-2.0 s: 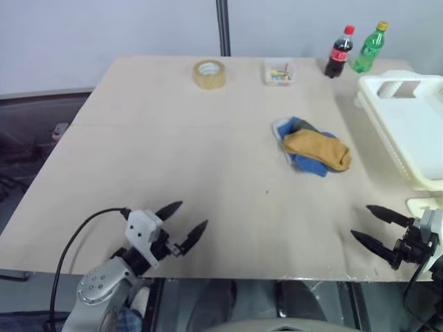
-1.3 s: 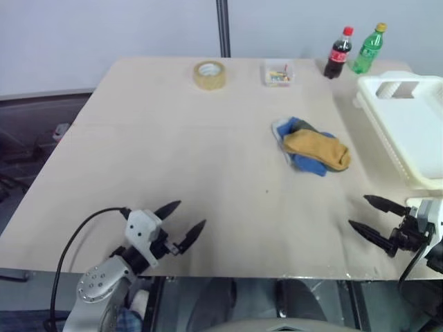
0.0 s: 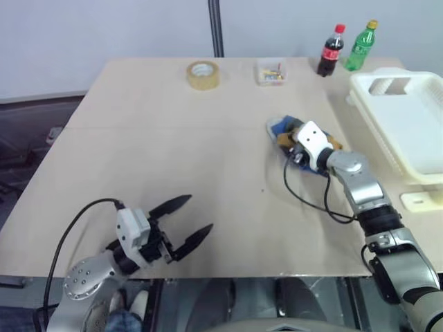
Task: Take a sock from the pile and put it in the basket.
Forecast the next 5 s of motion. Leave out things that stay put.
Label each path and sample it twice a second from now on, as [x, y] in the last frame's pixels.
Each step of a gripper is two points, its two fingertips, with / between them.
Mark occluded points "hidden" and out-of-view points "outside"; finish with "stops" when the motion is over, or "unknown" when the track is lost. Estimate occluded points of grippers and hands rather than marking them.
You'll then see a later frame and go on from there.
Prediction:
mustard yellow sock: [310, 146] [303, 144] [260, 181] [265, 170] [275, 177] [276, 181] [275, 185] [273, 188] [245, 193] [232, 202] [252, 210]
right gripper: [280, 146]/[291, 132] [275, 142]/[279, 138] [236, 190]/[239, 187] [265, 172]/[269, 167] [277, 172]/[293, 161] [283, 182]/[295, 170] [289, 189]/[296, 181] [294, 196]/[297, 193] [262, 202]/[265, 199] [249, 211]/[252, 205] [284, 209]/[293, 197]

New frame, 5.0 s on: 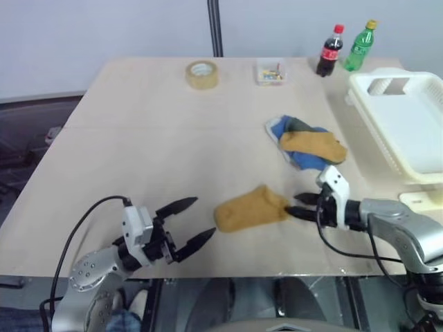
mustard yellow sock: [311, 146] [311, 146] [308, 146] [291, 148] [274, 151] [223, 165] [219, 172] [217, 172] [220, 173] [226, 176] [243, 186]
left gripper: [198, 198]/[216, 228] [198, 192]/[216, 221] [198, 174]/[217, 203] [196, 178]/[216, 206] [195, 182]/[215, 210] [192, 185]/[213, 212] [184, 176]/[206, 198] [169, 175]/[191, 186] [182, 177]/[197, 181] [199, 188]/[202, 190] [214, 202]/[216, 204]
right gripper: [284, 209]/[293, 197] [293, 189]/[311, 170] [284, 154]/[300, 137] [267, 155]/[277, 143] [250, 155]/[255, 150] [198, 165]/[201, 161] [241, 156]/[258, 142] [235, 175]/[245, 169] [244, 173]/[247, 170] [249, 174]/[252, 172] [273, 182]/[276, 180]

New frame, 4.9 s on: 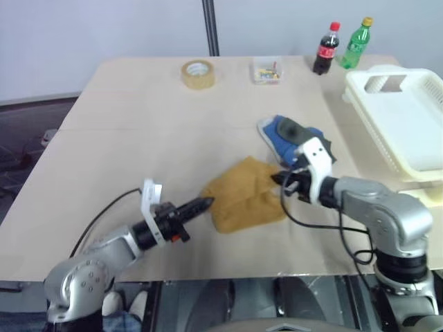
mustard yellow sock: [252, 210] [252, 210] [253, 209] [253, 207] [257, 205] [258, 203] [259, 202] [261, 201] [265, 199] [269, 196] [270, 195]
mustard yellow sock: [240, 182] [252, 205] [253, 205] [253, 205] [256, 203] [257, 200] [259, 200] [261, 199] [264, 196] [268, 193] [270, 192]
left gripper: [213, 198]/[215, 200] [219, 219]/[221, 221] [221, 217]/[223, 219] [224, 216]/[226, 218] [223, 213]/[231, 219] [220, 208]/[234, 217] [230, 206]/[240, 211] [250, 205]/[253, 208] [253, 195]/[255, 197] [252, 183]/[255, 185] [254, 181]/[257, 184]
right gripper: [271, 177]/[273, 175] [284, 202]/[287, 199] [281, 199]/[293, 190] [278, 196]/[300, 181] [267, 196]/[285, 174] [263, 201]/[278, 177] [261, 201]/[276, 177] [261, 200]/[276, 176] [263, 201]/[276, 175] stops

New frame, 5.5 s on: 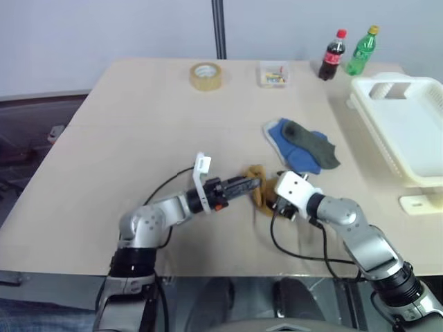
mustard yellow sock: [272, 194] [275, 195] [278, 195] [278, 195] [278, 195] [278, 195] [278, 195] [277, 195] [275, 194] [273, 194] [290, 170]
mustard yellow sock: [271, 192] [275, 192] [278, 193] [278, 193] [278, 193] [278, 193] [278, 193] [276, 193] [275, 192] [272, 192] [290, 168]
left gripper: [258, 178]/[261, 182] [267, 180]/[270, 184] [274, 183]/[277, 187] [267, 185]/[270, 190] [274, 191]/[278, 196] [273, 192]/[278, 202] [245, 184]/[255, 207] [236, 176]/[248, 202] [235, 174]/[247, 202] [235, 173]/[248, 203] [241, 164]/[255, 195]
right gripper: [265, 201]/[277, 173] [269, 202]/[281, 176] [274, 202]/[287, 181] [297, 195]/[314, 175] [285, 178]/[306, 166] [281, 181]/[302, 171] [280, 186]/[301, 178] [271, 190]/[292, 180] [274, 199]/[285, 194] [274, 200]/[279, 197] [291, 177]/[293, 175]

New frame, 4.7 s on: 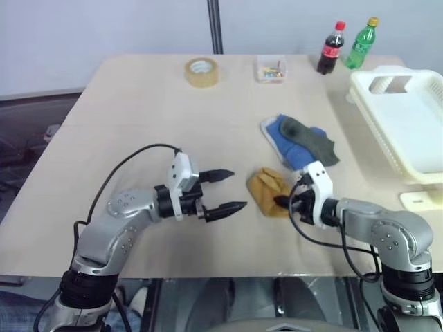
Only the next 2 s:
mustard yellow sock: [272, 194] [318, 153] [411, 122] [417, 139] [419, 140]
mustard yellow sock: [271, 192] [318, 151] [410, 120] [416, 137] [419, 138]
left gripper: [235, 173]/[248, 203] [251, 151]/[266, 183] [280, 111]/[303, 145] [278, 110]/[299, 144] [276, 115]/[296, 147]
right gripper: [273, 199]/[277, 197] [318, 160]/[321, 158] [407, 125]/[410, 122] [413, 129]/[419, 126] [421, 106]/[442, 104]

